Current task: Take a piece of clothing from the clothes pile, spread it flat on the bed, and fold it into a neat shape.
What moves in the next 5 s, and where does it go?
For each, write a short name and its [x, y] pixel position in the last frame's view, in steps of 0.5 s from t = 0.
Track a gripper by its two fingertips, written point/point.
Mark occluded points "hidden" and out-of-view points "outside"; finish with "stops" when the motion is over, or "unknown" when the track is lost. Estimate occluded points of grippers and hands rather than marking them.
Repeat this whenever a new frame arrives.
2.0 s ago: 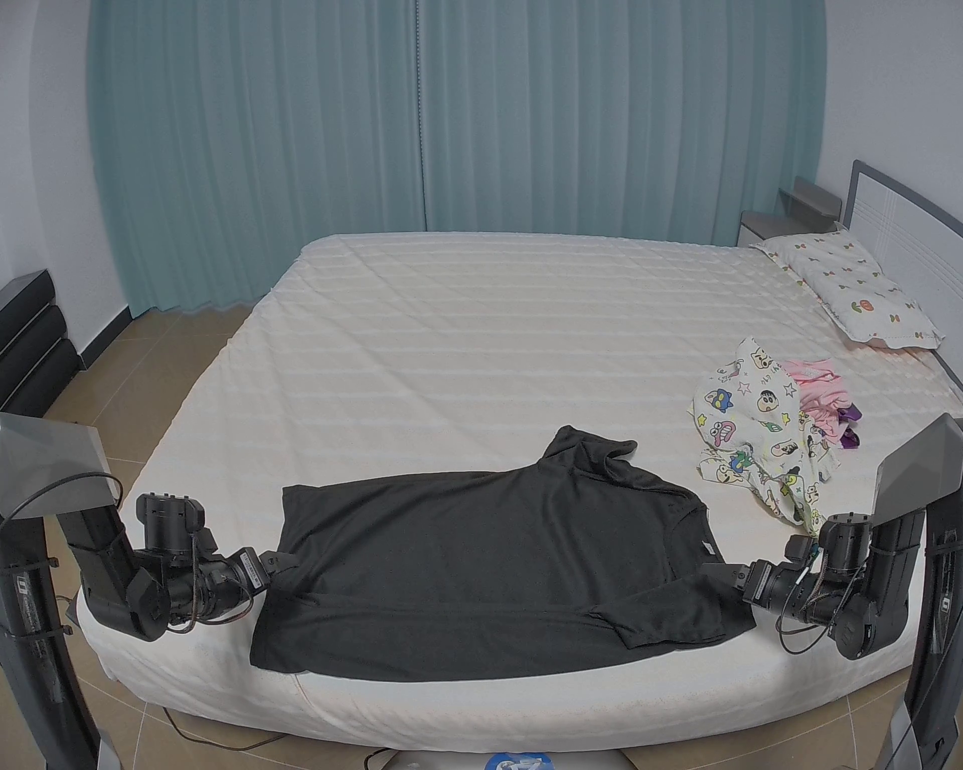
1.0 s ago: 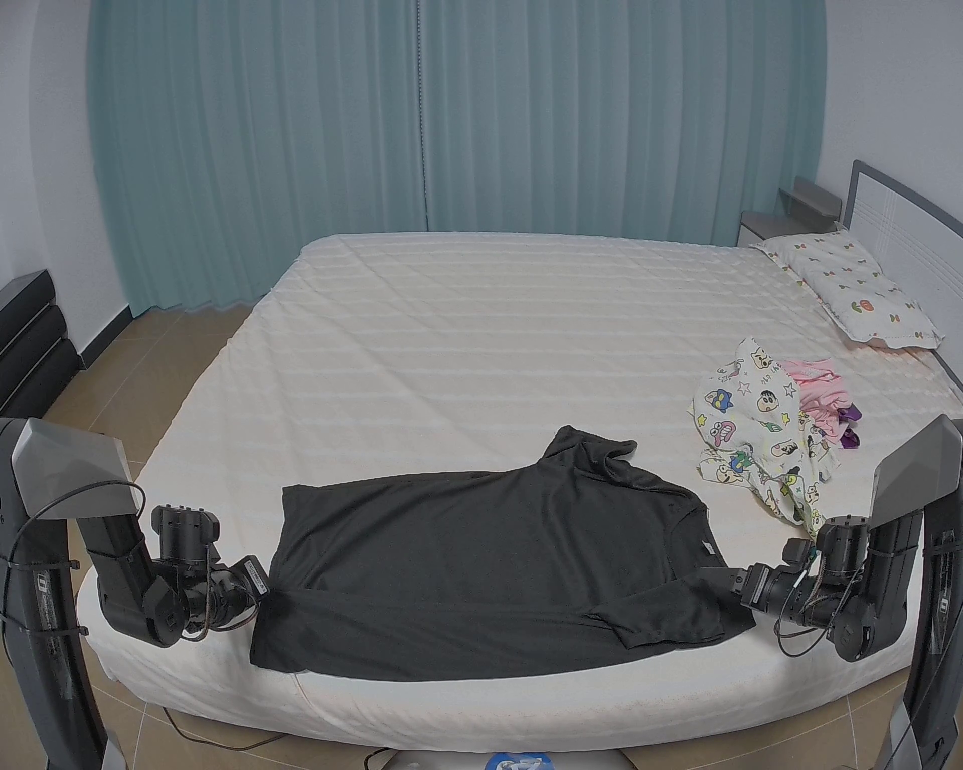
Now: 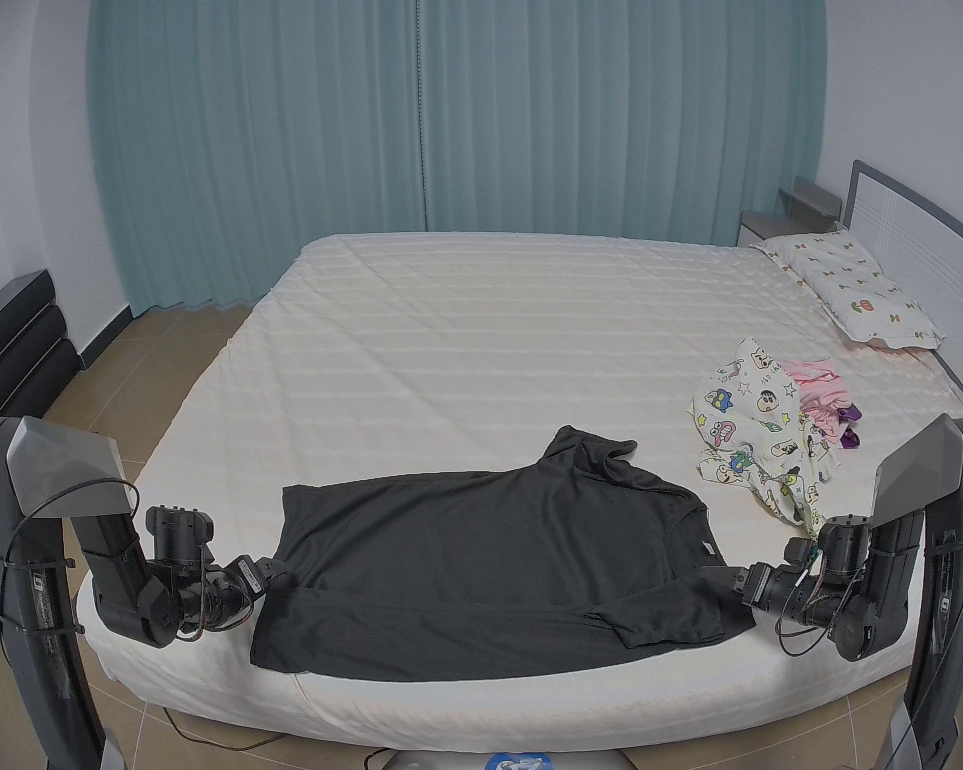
black T-shirt: [509, 570] [507, 555] [504, 547] [523, 554] [528, 583] [528, 593] stops
robot's left gripper: [241, 600]/[285, 567] [241, 596]/[284, 560] [240, 590]/[282, 553] [240, 587]/[281, 550] [240, 585]/[282, 548] stops
robot's right gripper: [704, 567]/[738, 583] [704, 567]/[738, 583] [703, 568]/[737, 584] [725, 530]/[754, 553] [712, 518]/[743, 544] [649, 465]/[691, 497] [621, 440]/[664, 472] [655, 453]/[657, 455] [653, 410]/[655, 412] [642, 407]/[655, 414] [639, 442]/[682, 455]

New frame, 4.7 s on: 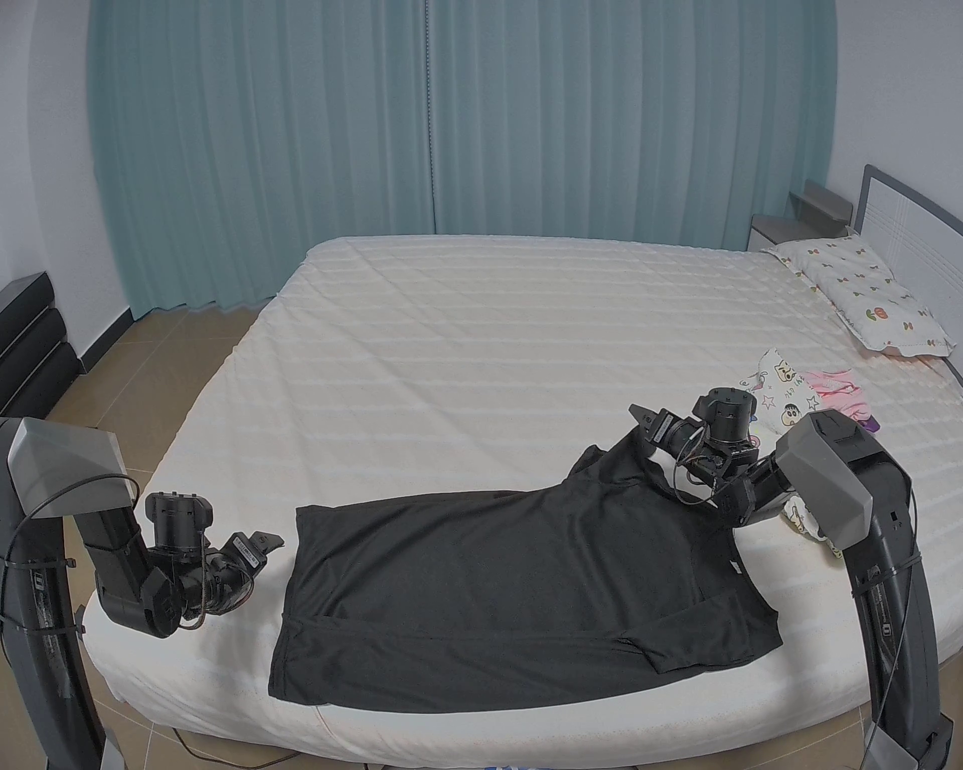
robot's left gripper: [245, 584]/[281, 541] [245, 585]/[281, 542] [245, 585]/[281, 542] [245, 585]/[281, 541] [245, 584]/[281, 541] [245, 584]/[281, 541] [244, 551]/[280, 508] [276, 505]/[320, 471] [295, 515]/[330, 491] [302, 497]/[305, 495] [294, 487]/[297, 485]
robot's right gripper: [639, 404]/[677, 426] [638, 463]/[684, 465] [671, 460]/[716, 462] [661, 450]/[705, 455] [648, 464]/[696, 465] [674, 445]/[719, 453] [668, 435]/[709, 451] [655, 453]/[699, 465] [654, 453]/[699, 465] [651, 449]/[697, 460] [645, 446]/[690, 456]

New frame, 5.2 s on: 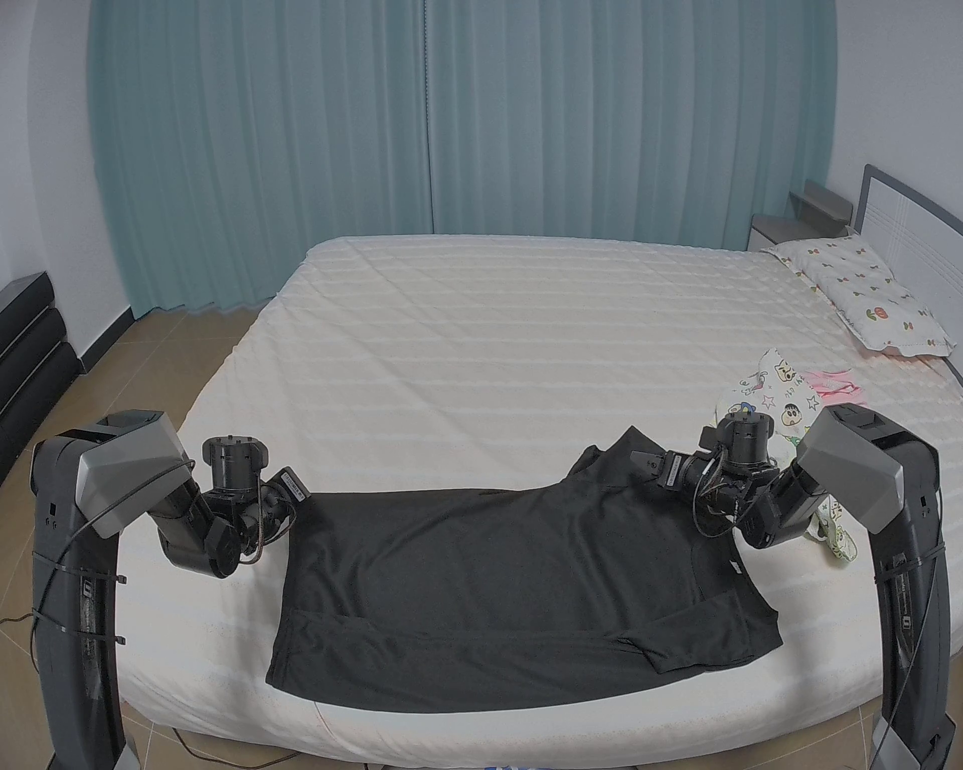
black T-shirt: [527, 590] [527, 590] [527, 590] [528, 588] [527, 586] [525, 584] [525, 590] [525, 592] [526, 585] [526, 596] [524, 612]
robot's left gripper: [292, 491]/[295, 489] [287, 492]/[290, 490] [287, 492]/[290, 490] [286, 490]/[289, 488] [276, 484]/[279, 482] [273, 487]/[276, 484] [276, 490]/[279, 488] [265, 494]/[268, 492] [260, 489]/[263, 487] [257, 498]/[260, 495] [253, 537]/[257, 535]
robot's right gripper: [636, 450]/[681, 459] [628, 451]/[674, 458] [662, 448]/[664, 448] [677, 435]/[679, 436] [692, 430]/[695, 431] [708, 437]/[710, 438] [723, 455]/[724, 456] [734, 460]/[735, 461] [719, 434]/[721, 435] [722, 446]/[724, 447] [734, 498]/[736, 498]

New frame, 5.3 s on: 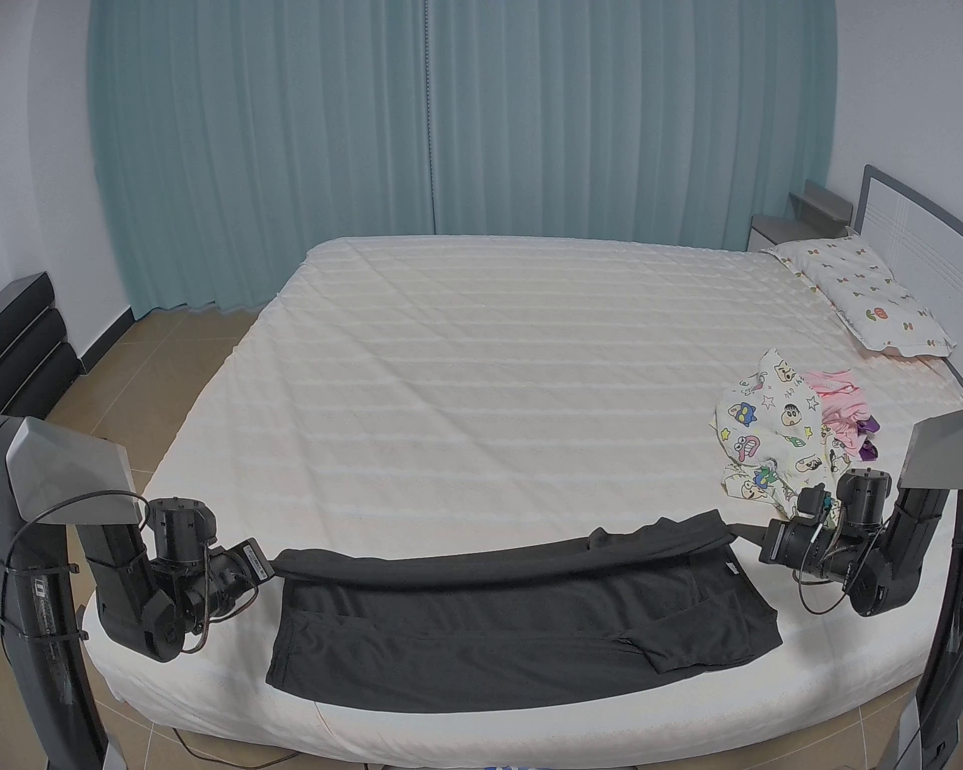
robot's left gripper: [259, 561]/[263, 559] [270, 594]/[274, 592] [274, 610]/[279, 609] [242, 617]/[294, 591] [251, 653]/[299, 626] [265, 669]/[306, 651] [264, 679]/[267, 678] [247, 677]/[290, 661] [252, 679]/[306, 656] [248, 677]/[302, 653] [278, 675]/[295, 669]
robot's right gripper: [738, 529]/[740, 529] [736, 567]/[738, 566] [730, 580]/[734, 579] [728, 550]/[760, 557] [739, 543]/[765, 563] [735, 563]/[761, 586] stops

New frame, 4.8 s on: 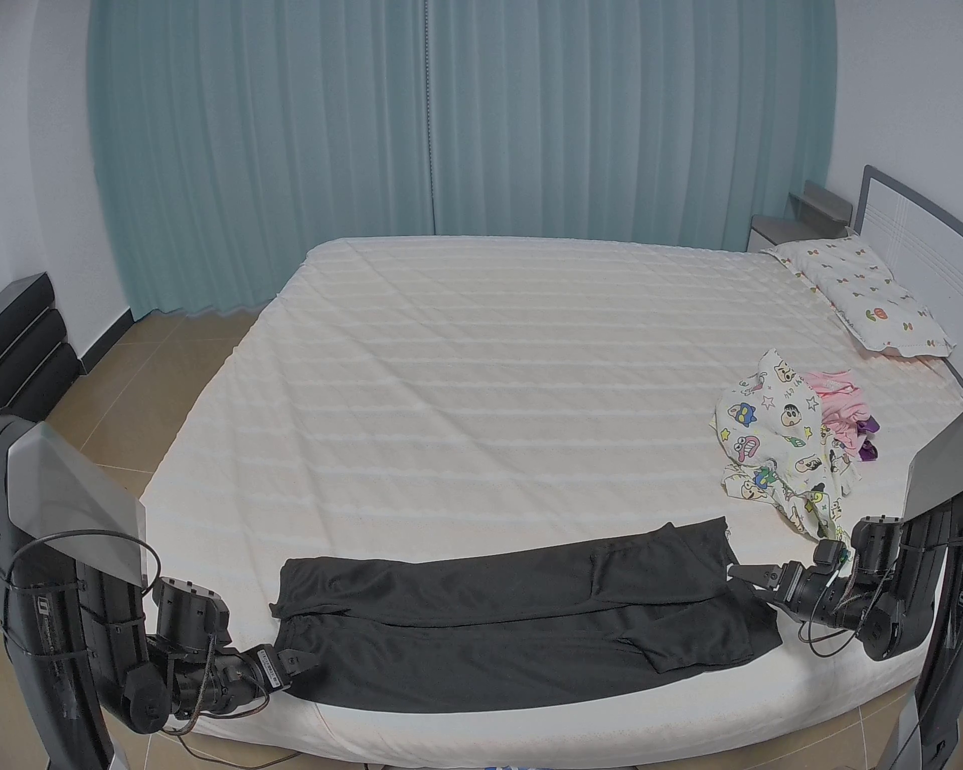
robot's left gripper: [261, 681]/[313, 660] [272, 682]/[275, 681] [262, 698]/[266, 697] [230, 692]/[289, 674] [225, 587]/[274, 556] [262, 567]/[309, 538] [281, 571]/[295, 563] [274, 564]/[277, 562] [267, 564]/[281, 550] [259, 571]/[296, 528] [257, 572]/[292, 529]
robot's right gripper: [734, 566]/[760, 589] [735, 565]/[761, 588] [736, 565]/[761, 588] [736, 566]/[761, 589] [735, 566]/[761, 589] [733, 567]/[759, 589] [732, 567]/[758, 589] [733, 567]/[758, 589] [733, 567]/[758, 590] [727, 528]/[753, 558] [670, 514]/[705, 538]

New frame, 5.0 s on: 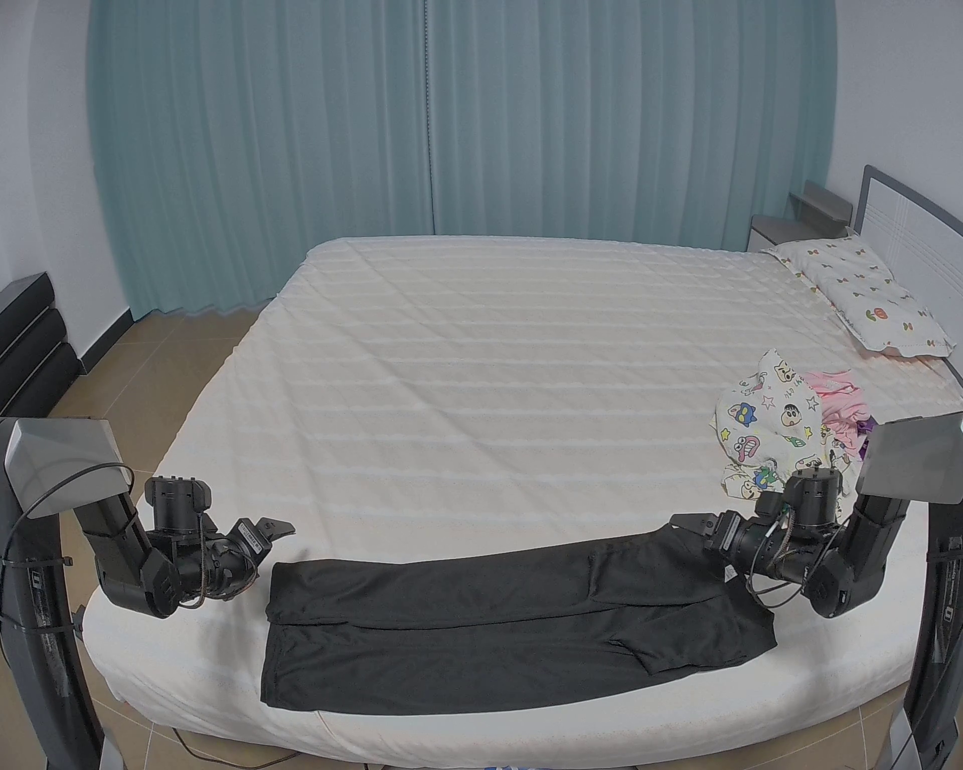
robot's right gripper: [670, 514]/[705, 538] [651, 531]/[690, 547] [673, 544]/[686, 548] [699, 547]/[701, 548] [703, 554]/[707, 555] [659, 522]/[703, 531] [589, 537]/[644, 537] [587, 544]/[629, 537] [606, 539]/[609, 538] [583, 526]/[636, 521] [675, 490]/[721, 519]

